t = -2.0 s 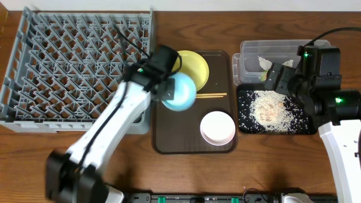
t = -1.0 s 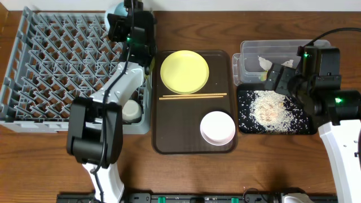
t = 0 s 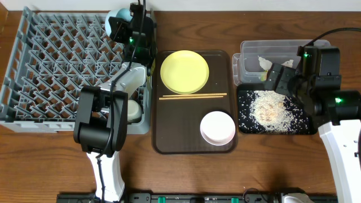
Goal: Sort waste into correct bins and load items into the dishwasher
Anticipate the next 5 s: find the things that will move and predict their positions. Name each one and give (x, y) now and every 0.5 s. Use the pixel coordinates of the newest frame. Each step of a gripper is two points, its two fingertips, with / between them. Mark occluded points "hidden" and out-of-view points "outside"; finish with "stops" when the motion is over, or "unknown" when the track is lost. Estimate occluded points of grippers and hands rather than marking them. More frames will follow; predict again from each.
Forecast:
light blue bowl: (120, 23) (121, 24) (124, 27) (129, 32) (133, 39) (133, 44) stops
robot's left gripper: (111, 20)/(112, 21) (112, 22)/(112, 22) (117, 26)/(118, 27) (117, 28)/(125, 34) (129, 31)/(138, 37) (134, 32)/(145, 39) (156, 54)/(175, 64) (179, 107)/(199, 107) (185, 119)/(204, 118) (196, 125)/(208, 125) (202, 129)/(205, 129)

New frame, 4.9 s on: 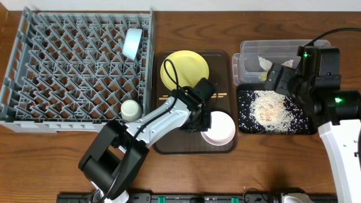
pale pink bowl: (218, 128) (218, 127) hidden hidden (111, 67) (115, 71) (121, 74) (125, 74) stops
robot's left gripper: (201, 129)/(206, 129) (199, 122)/(200, 122) (171, 88)/(172, 88) (113, 64)/(114, 64) (104, 66)/(105, 67) (118, 67)/(119, 67) (119, 70)/(119, 70) (126, 71)/(138, 76) (136, 66)/(153, 70) stops

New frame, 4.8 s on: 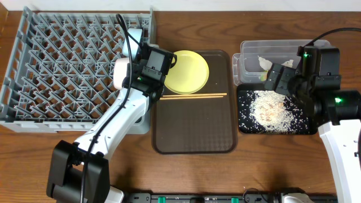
pale pink bowl: (125, 74) (126, 74) (126, 74) (126, 74) (126, 74) (130, 67) (137, 69) stops
robot's left gripper: (133, 68)/(151, 71) (135, 54)/(155, 55) (131, 54)/(149, 57) (127, 62)/(144, 67) (126, 69)/(141, 74) (129, 80)/(145, 85) (132, 64)/(149, 68) (143, 68)/(158, 71) (161, 67)/(175, 73) (167, 71)/(178, 79) (157, 75)/(168, 82)

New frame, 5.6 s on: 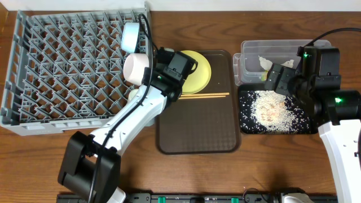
robot's left gripper: (149, 74)/(162, 76) (150, 89)/(163, 91) (150, 102)/(163, 104) (147, 115)/(160, 118) (146, 118)/(159, 121) (170, 56)/(190, 58) (173, 72)/(185, 70) (168, 77)/(178, 73) (163, 81)/(173, 77) (169, 87)/(177, 82) (173, 84)/(174, 84)

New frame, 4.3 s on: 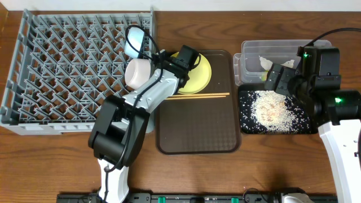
yellow plate: (187, 72) (192, 72) (189, 63) (187, 54) (133, 51) (108, 53) (94, 62) (83, 68) stops
robot's left gripper: (166, 81)/(175, 76) (173, 85)/(174, 84) (177, 78)/(177, 78) (166, 43)/(167, 43) (120, 34)/(121, 35) (95, 30)/(96, 30) (91, 34)/(92, 34) (94, 36)/(101, 41) (109, 52)/(112, 52) (115, 60)/(117, 60) (108, 59)/(109, 59)

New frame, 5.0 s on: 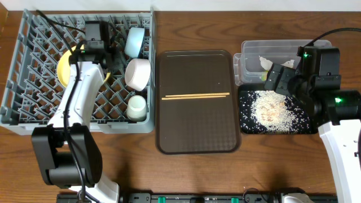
yellow plate: (83, 68) (103, 80) stops
wooden chopstick: (197, 95) (197, 95) (197, 95) (197, 95) (197, 95) (197, 95) (197, 95) (197, 95) (198, 93) (198, 86) (197, 87)
robot's left gripper: (108, 59)/(109, 59) (116, 70)/(117, 70) (116, 70)/(117, 70) (132, 68)/(133, 68) (168, 87)/(186, 83) (183, 90)/(199, 82) (189, 92)/(203, 83) (187, 95)/(202, 87) (187, 98)/(201, 89) (188, 97)/(200, 88) (185, 104)/(198, 98)

